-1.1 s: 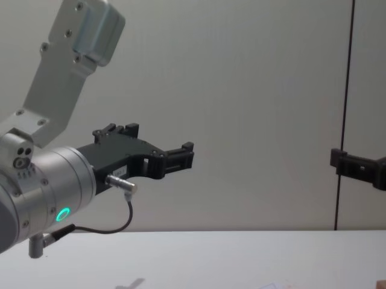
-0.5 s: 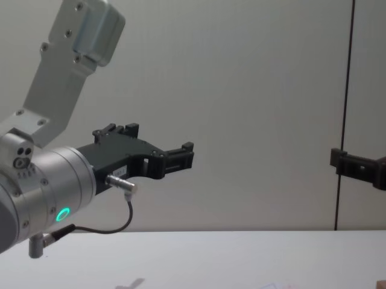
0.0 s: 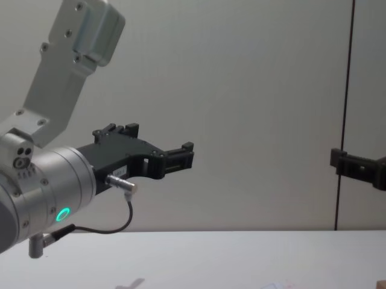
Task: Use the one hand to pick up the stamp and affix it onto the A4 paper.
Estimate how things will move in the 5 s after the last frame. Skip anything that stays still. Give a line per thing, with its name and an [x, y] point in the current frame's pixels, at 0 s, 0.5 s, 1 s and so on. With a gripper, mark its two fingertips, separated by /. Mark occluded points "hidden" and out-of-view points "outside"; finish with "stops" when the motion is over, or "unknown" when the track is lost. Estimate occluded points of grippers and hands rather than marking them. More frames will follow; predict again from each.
wooden stamp: [382, 285] [382, 285] [382, 285] [382, 285] [382, 285] [382, 283] [361, 275] [307, 261] [265, 281] [253, 288] hidden
right gripper: [335, 157]/[385, 140] [343, 176]/[385, 160] [358, 223]/[385, 206] [366, 270]/[385, 253] [368, 288]/[385, 274] outside [361, 279]/[367, 274] [304, 262]/[321, 256] [264, 283]/[282, 277] [256, 288]/[274, 288] outside

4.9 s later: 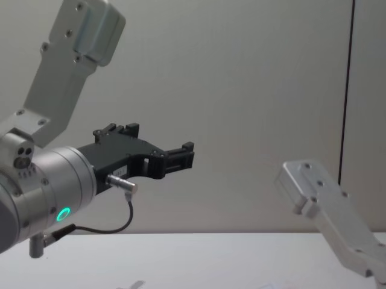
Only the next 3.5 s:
wooden stamp: hidden hidden hidden [289, 230] [346, 224] [382, 255] [383, 267] [383, 279]
right gripper: outside outside outside [286, 230]/[304, 226] [344, 224]/[358, 220] [385, 257]/[385, 252] [380, 270]/[385, 262] [376, 284]/[385, 272]

